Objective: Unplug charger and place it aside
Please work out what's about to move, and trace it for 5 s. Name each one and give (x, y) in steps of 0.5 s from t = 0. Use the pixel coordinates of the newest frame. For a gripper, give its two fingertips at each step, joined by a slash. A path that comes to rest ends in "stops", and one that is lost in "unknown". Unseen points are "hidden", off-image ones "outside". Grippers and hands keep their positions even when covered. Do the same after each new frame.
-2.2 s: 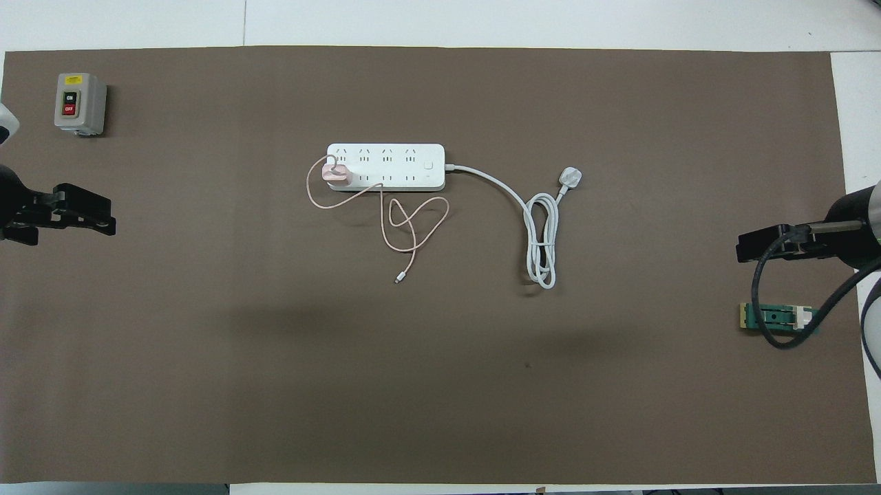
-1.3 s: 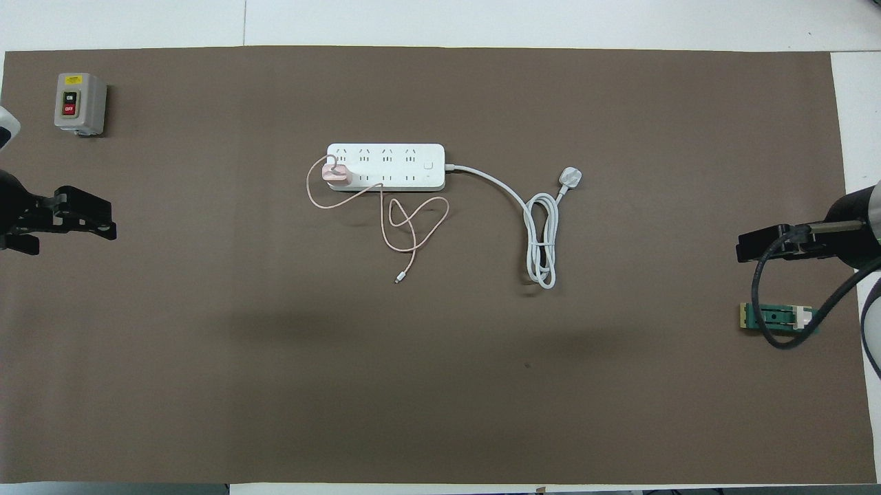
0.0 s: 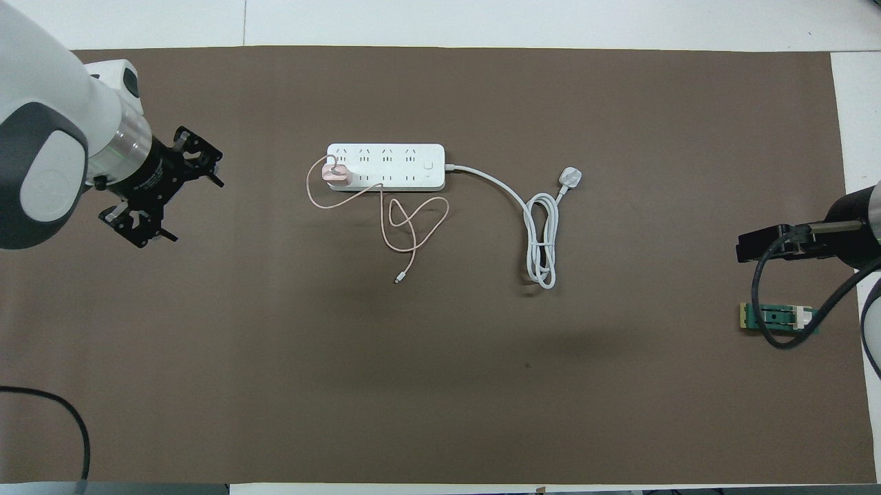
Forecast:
robot's left gripper: (231, 157)/(201, 210) (264, 125)/(255, 176) (297, 119)/(297, 169) (317, 124)/(322, 172) (322, 134)/(327, 181) (328, 144)/(332, 191) stops
robot's right gripper: (815, 249)/(742, 253) (815, 249)/(742, 253) (813, 251)/(740, 255) (809, 248)/(735, 234) (780, 263)/(725, 213) (713, 231)/(679, 169) (619, 178)/(609, 115) (553, 153)/(552, 94) (503, 147)/(501, 94) (448, 163)/(442, 114) (423, 182)/(416, 135)

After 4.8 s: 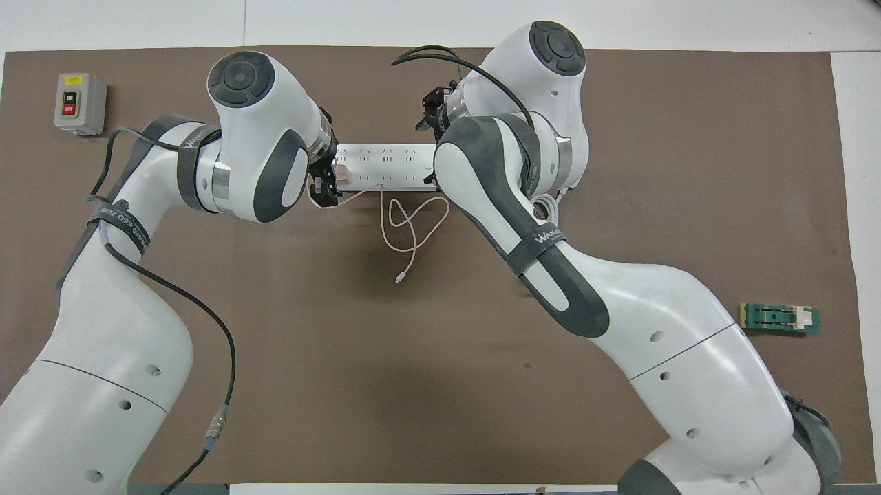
pink charger with cable: (337, 173) (337, 173) (337, 173) (337, 173) (337, 173) (337, 173) (337, 173) (338, 173) (339, 173) (278, 168) (182, 176)
robot's left gripper: (331, 144)/(335, 191) (332, 146)/(336, 193) (331, 148)/(336, 194) (331, 150)/(335, 197) (331, 150)/(336, 197) (331, 151)/(336, 197) (333, 157)/(336, 194) (335, 168)/(336, 184) (335, 168)/(336, 184) (317, 164)/(317, 180) (186, 168)/(183, 187)

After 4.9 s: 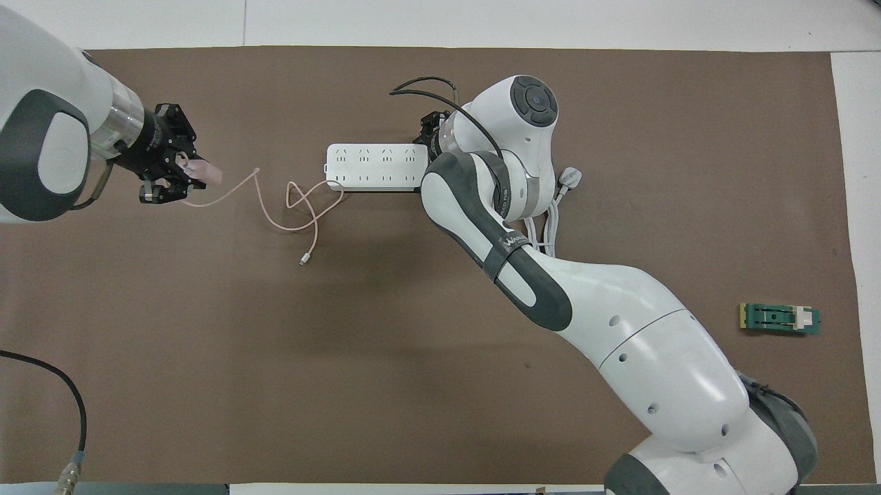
pink charger with cable: (201, 170) (103, 203) (160, 238) stops
robot's left gripper: (203, 164)/(201, 183) (102, 191)/(92, 209) (129, 212)/(112, 232) (131, 186)/(86, 226) (116, 205)/(56, 235) (108, 231)/(42, 254) (121, 236)/(55, 251) (118, 233)/(52, 242) (117, 235)/(45, 239) stops
robot's right gripper: (418, 187)/(416, 145) (443, 165)/(440, 113) (518, 145)/(507, 87) (682, 140)/(640, 91) (805, 162)/(731, 147) (828, 235)/(753, 234) (842, 232)/(766, 230) (848, 220)/(771, 218) (841, 218)/(765, 219) (822, 221)/(749, 223) (815, 225)/(742, 227)

